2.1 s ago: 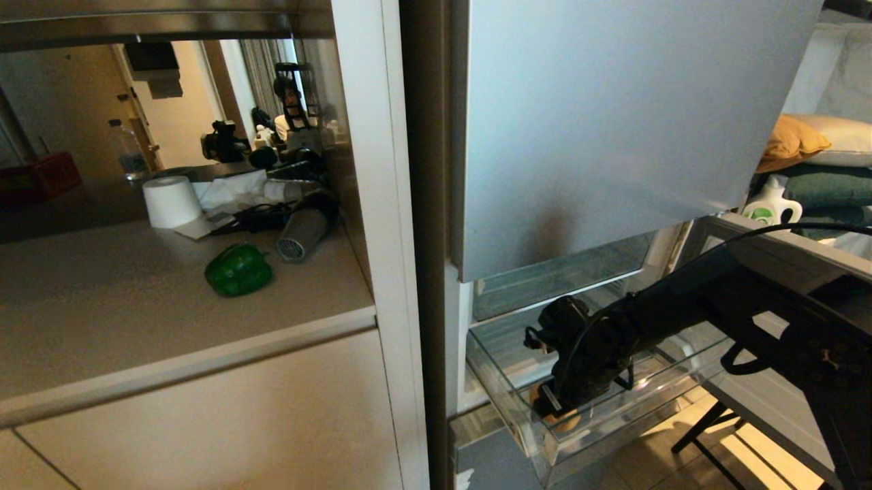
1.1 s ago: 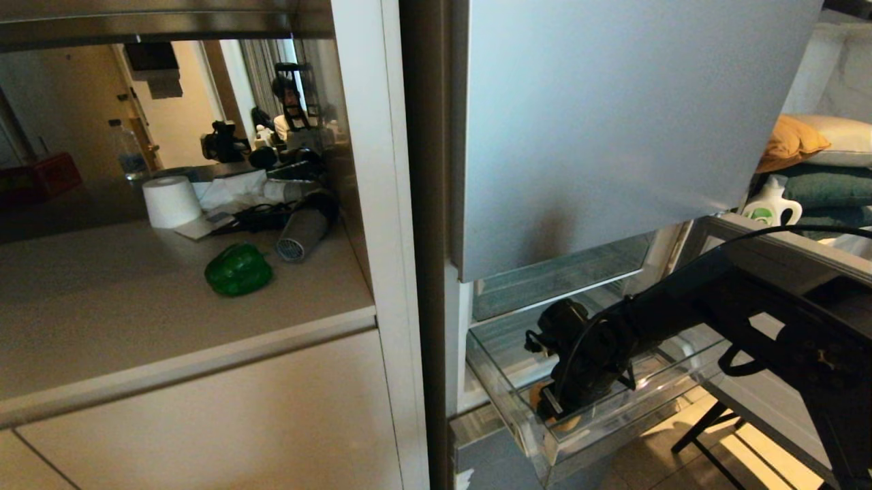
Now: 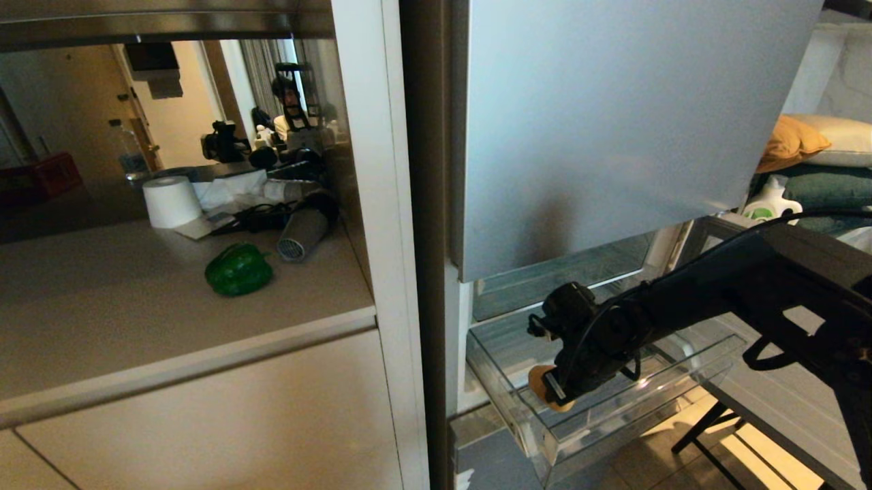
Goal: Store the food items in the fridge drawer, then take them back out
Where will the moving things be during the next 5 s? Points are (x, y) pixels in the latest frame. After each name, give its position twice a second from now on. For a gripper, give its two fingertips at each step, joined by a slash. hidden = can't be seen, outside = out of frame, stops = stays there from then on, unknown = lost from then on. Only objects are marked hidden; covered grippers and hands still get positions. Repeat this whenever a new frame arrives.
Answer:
potato: (550, 388) (552, 371) (560, 355) (574, 358) (583, 360) (593, 363) (591, 374) (560, 364) (506, 308) (475, 264) (463, 245)
clear plastic fridge drawer: (597, 374) (597, 374) (597, 374) (597, 374) (597, 374) (614, 378) (698, 412) (800, 461) (834, 478) stops
robot's right gripper: (550, 395)/(572, 384) (553, 377)/(576, 367) (561, 365)/(586, 353) (576, 370)/(602, 355) (585, 373)/(613, 358) (597, 378)/(625, 361) (597, 392)/(624, 374) (576, 402)/(603, 380) (501, 318)/(530, 301) (470, 276)/(500, 265) (457, 254)/(486, 245)

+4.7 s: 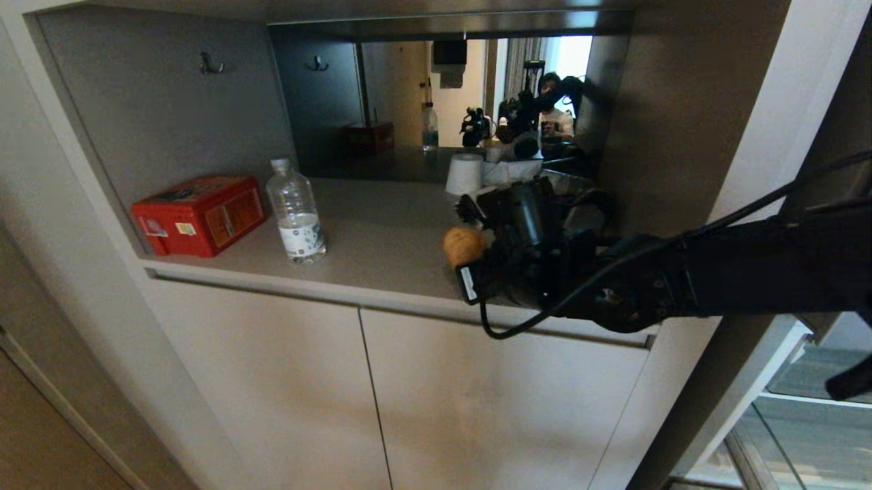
potato: (466, 250) (459, 239) (458, 236) (461, 239) (459, 239) (451, 238) stops
robot's right gripper: (463, 266)/(492, 256) (456, 249)/(484, 241) (457, 248)/(484, 238) (462, 251)/(489, 242) (463, 251)/(493, 240) (456, 257)/(500, 241) (453, 255)/(504, 237) (470, 254)/(512, 238) (549, 296)/(550, 295) (693, 428)/(694, 427) (759, 457)/(761, 457)

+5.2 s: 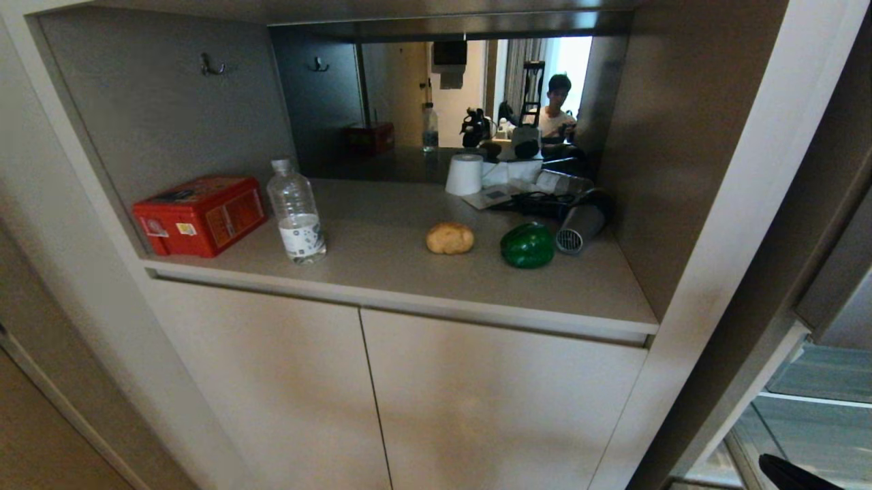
potato: (450, 238) (446, 238) (331, 246) (176, 280) (108, 300) (99, 302) stops
clear plastic fridge drawer: (834, 478) (830, 475) (752, 437) (624, 385) (576, 372) (571, 370) (571, 370) (570, 370) (566, 367) (551, 353) (540, 341)
robot's right gripper: (765, 457)/(767, 456) (779, 466)/(780, 466) (784, 468)/(786, 468) (782, 471)/(784, 471) (754, 481)/(756, 481) (699, 453)/(700, 453) (686, 433)/(688, 433) (659, 408)/(660, 408) (636, 383)/(637, 383) (612, 362)/(613, 362) (594, 341)/(595, 341)

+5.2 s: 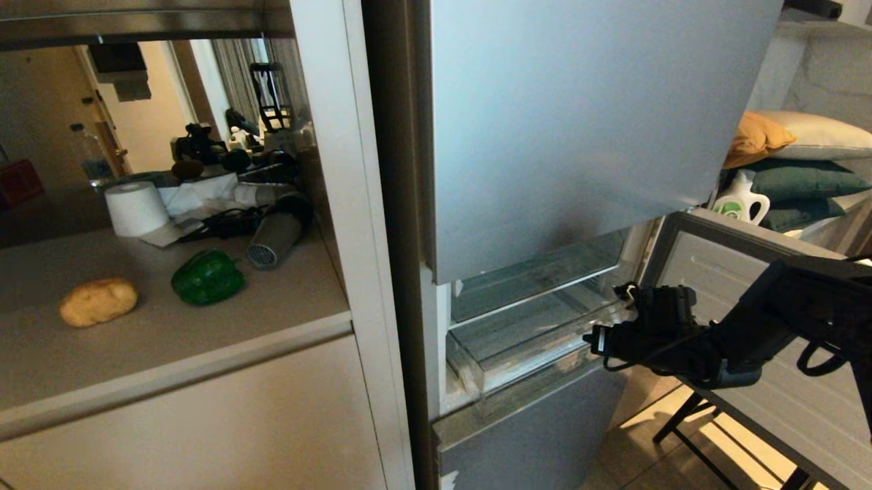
clear plastic fridge drawer: (535, 336) (532, 332) (531, 332) (530, 331) (528, 328) (525, 325) stops
robot's right gripper: (588, 334)/(588, 334) (581, 332)/(582, 332) (593, 345)/(593, 345) (585, 340)/(586, 341) (576, 328)/(577, 328) (570, 321)/(570, 321) (571, 318)/(572, 318) (568, 311)/(569, 311) (571, 321)/(572, 321) stops

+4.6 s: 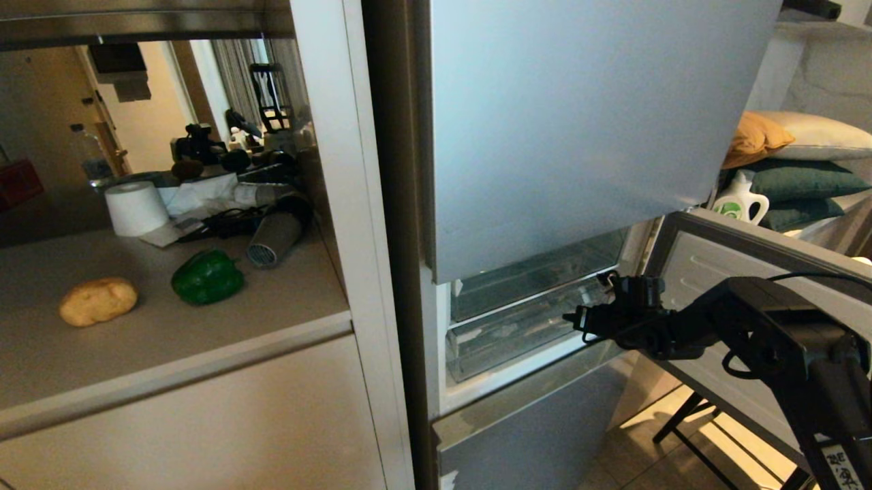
clear plastic fridge drawer: (523, 321) (523, 321) (523, 321) (523, 321) (523, 321) (523, 321) (523, 321) (520, 321) (489, 323) (419, 327) (350, 332)
robot's right gripper: (568, 313)/(569, 313) (575, 323)/(576, 323) (612, 341)/(613, 341) (710, 384)/(711, 384) outside outside outside outside outside outside outside

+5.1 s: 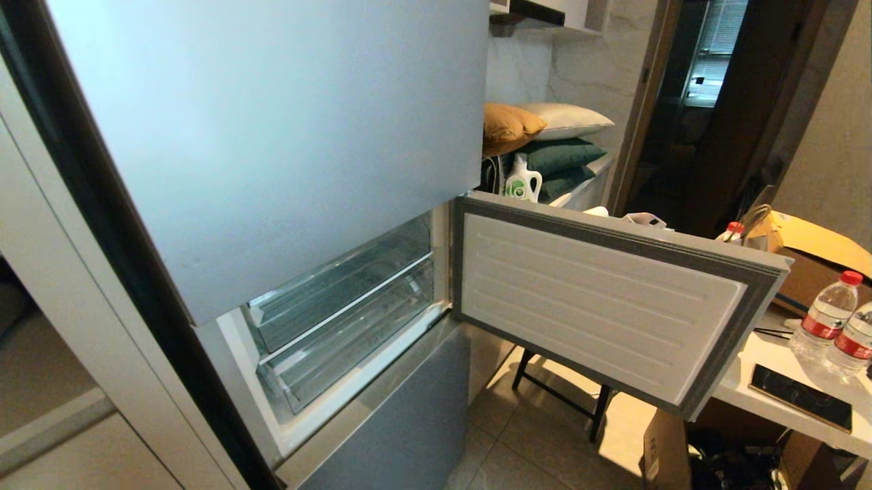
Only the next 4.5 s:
robot's right gripper: outside outside (822, 363)/(824, 363) (781, 343)/(783, 343) (798, 341)/(800, 341) (815, 325)/(816, 326) (826, 312)/(828, 313) (809, 300)/(810, 300) (797, 291)/(798, 292) (803, 291)/(804, 292)

